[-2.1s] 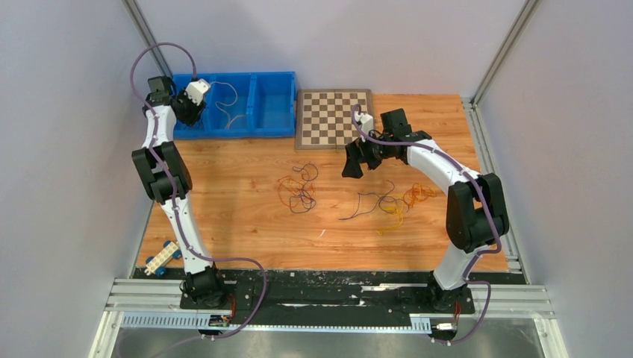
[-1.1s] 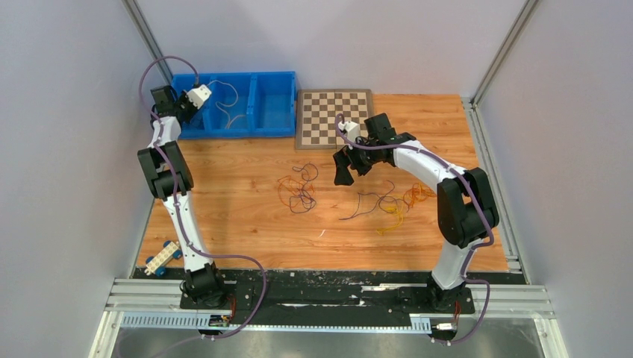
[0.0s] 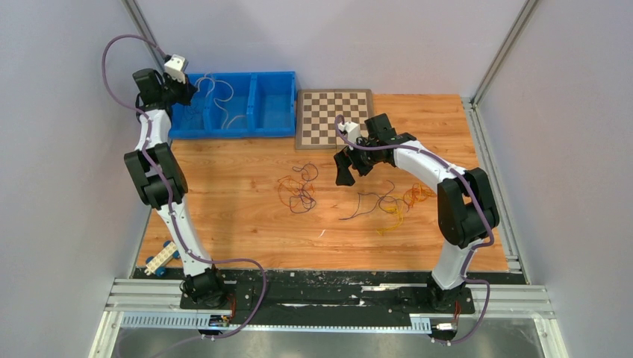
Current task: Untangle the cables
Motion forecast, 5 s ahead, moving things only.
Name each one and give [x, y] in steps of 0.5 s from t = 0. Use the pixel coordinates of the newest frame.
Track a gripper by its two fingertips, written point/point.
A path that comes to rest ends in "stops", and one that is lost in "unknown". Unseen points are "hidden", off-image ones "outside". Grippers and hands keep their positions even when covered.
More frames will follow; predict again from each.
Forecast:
pale yellow cable: [219, 98] [223, 99] [224, 99] [227, 100] [231, 112] stops
robot's left gripper: [197, 88]/[197, 88] [209, 93]/[209, 93] [213, 89]/[213, 89] [212, 84]/[212, 84] [194, 87]/[208, 90] [195, 114]/[205, 118] [205, 145]/[212, 142] [209, 145]/[213, 139] [209, 136]/[211, 132] stops

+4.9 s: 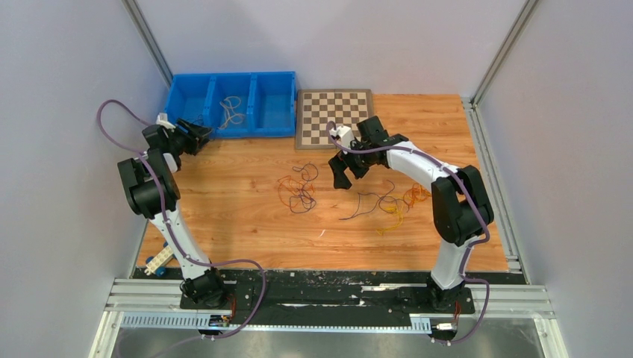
robot's left gripper: [207, 139]/[211, 129] [209, 145]/[214, 137] [204, 129]/[213, 128] [204, 138]/[211, 141] [207, 138]/[214, 142] [212, 139]/[217, 142] [213, 143]/[213, 143] [189, 116]/[189, 116] [181, 90]/[188, 90] [185, 94]/[206, 96] [283, 152]/[293, 167]
robot's right gripper: [335, 187]/[350, 170] [334, 188]/[349, 171] [334, 188]/[349, 171] [335, 189]/[350, 172] [335, 189]/[350, 172] [335, 188]/[350, 172] [335, 189]/[350, 172] [337, 193]/[352, 177] [338, 193]/[354, 176] [351, 183]/[367, 168] [395, 189]/[413, 177]

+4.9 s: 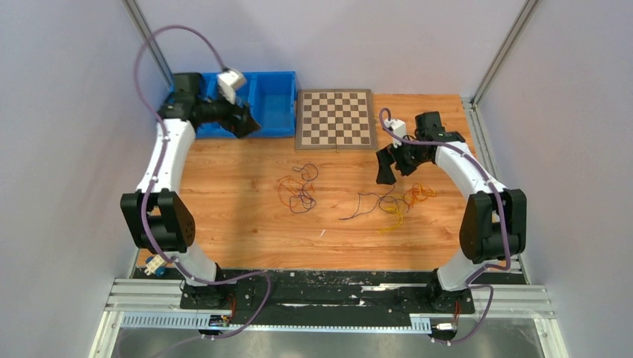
red-orange cable: [419, 195] [417, 195] [415, 196] [380, 169] [355, 160] [340, 171] [330, 125] [333, 116] [279, 85] [257, 87] [266, 98]
yellow cable: [395, 214] [395, 214] [395, 214] [378, 196] [367, 185] [364, 185] [361, 182] [353, 178] [368, 179] [369, 184] [370, 184]
dark purple cable: [377, 202] [377, 202] [377, 202] [359, 198] stops
robot's left gripper: [244, 114]/[260, 127] [290, 162]/[298, 177] [286, 159]/[296, 175] [278, 144]/[289, 158] [314, 122]/[318, 147] [350, 150]/[350, 166] [334, 126]/[334, 126] [336, 114]/[336, 114] [280, 80]/[280, 80] [240, 65]/[240, 65] [260, 65]/[260, 65]
robot's right gripper: [377, 181]/[395, 169] [432, 192]/[452, 184] [426, 193]/[437, 188] [403, 155]/[403, 154] [370, 151]/[370, 150] [354, 159]/[354, 159] [351, 172]/[360, 150] [327, 154]/[329, 149] [376, 153]/[376, 153] [390, 169]/[391, 168] [389, 164]/[390, 164]

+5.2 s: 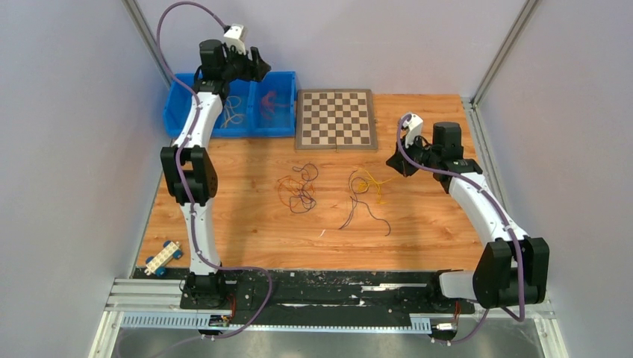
yellow cable: [370, 184] [367, 184] [366, 185] [363, 183] [354, 176] [341, 177] [335, 191] [333, 196] [324, 183] [311, 160] [303, 147]
dark purple cable: [360, 202] [360, 202] [360, 202] [359, 201] [350, 198] [332, 197] [336, 206] [343, 209] stops
robot's left gripper: [254, 63]/[270, 66] [285, 113]/[296, 126] [318, 183]/[326, 194] [313, 175]/[323, 187] [295, 148]/[306, 165] [323, 136]/[328, 164] [333, 160]/[333, 166] [324, 156]/[324, 156] [301, 115]/[301, 115] [286, 94]/[286, 94] [276, 86]/[276, 86]
robot's right gripper: [386, 162]/[387, 162] [374, 166]/[374, 166] [372, 195]/[381, 186] [367, 189]/[369, 187] [360, 149]/[360, 148] [339, 156]/[339, 155] [330, 164]/[330, 163] [333, 178]/[337, 151] [338, 190]/[346, 168] [315, 192]/[321, 174] [307, 183]/[308, 182]

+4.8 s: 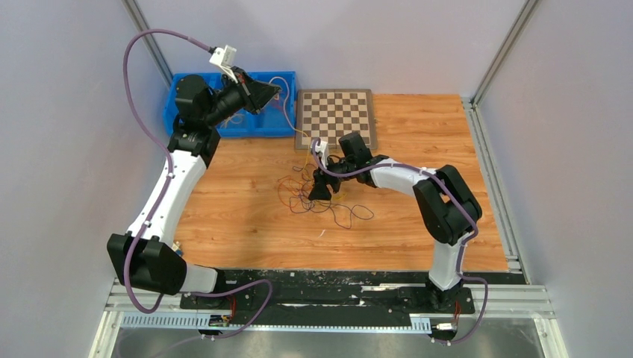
yellow cable: [304, 144] [302, 151] [300, 139] [301, 155] [302, 161] [307, 153] [305, 130] [292, 103] [267, 70] [195, 44] [210, 65]
dark purple cable: [342, 211] [341, 210] [323, 202] [325, 203] [325, 204] [325, 203] [319, 187] [327, 182] [340, 179] [340, 196] [342, 194]
robot's left gripper: [280, 87]/[280, 87] [264, 85]/[264, 85] [277, 113]/[277, 113] [298, 139]/[299, 142] [290, 136]/[298, 150] [304, 137]/[304, 137] [299, 85]/[299, 85] [297, 73]/[297, 73] outside outside outside
robot's right gripper: [309, 196]/[313, 186] [302, 161]/[303, 160] [302, 120]/[302, 119] [300, 127]/[300, 126] [302, 126]/[302, 125] [307, 122]/[308, 120] [324, 177]/[332, 156] [311, 167]/[311, 167] [334, 188]/[335, 186] [341, 200]/[341, 199] [348, 194]/[348, 194]

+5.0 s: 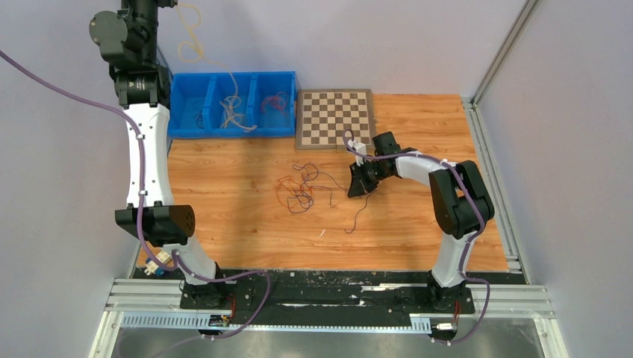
yellow cable: [210, 65] [220, 72] [222, 73] [231, 91] [237, 108] stops
dark purple cable: [342, 194] [344, 196] [344, 196] [344, 196] [344, 192] [336, 179] [316, 169] [283, 139] [213, 46] [177, 53] [171, 62]
robot's left gripper: outside outside outside [207, 25]/[207, 25] [203, 59]/[224, 60] [257, 104]/[271, 120] [316, 145]/[319, 158] [282, 108]/[282, 108] [189, 40]/[189, 40] [167, 59]/[167, 59] [171, 70]/[171, 70]
robot's right gripper: [348, 196]/[349, 195] [348, 194]/[349, 194] [347, 191]/[347, 191] [347, 192]/[348, 191] [346, 186]/[347, 186] [341, 153]/[341, 152] [329, 145]/[329, 145] [334, 152]/[340, 139] [337, 153]/[349, 134] stops

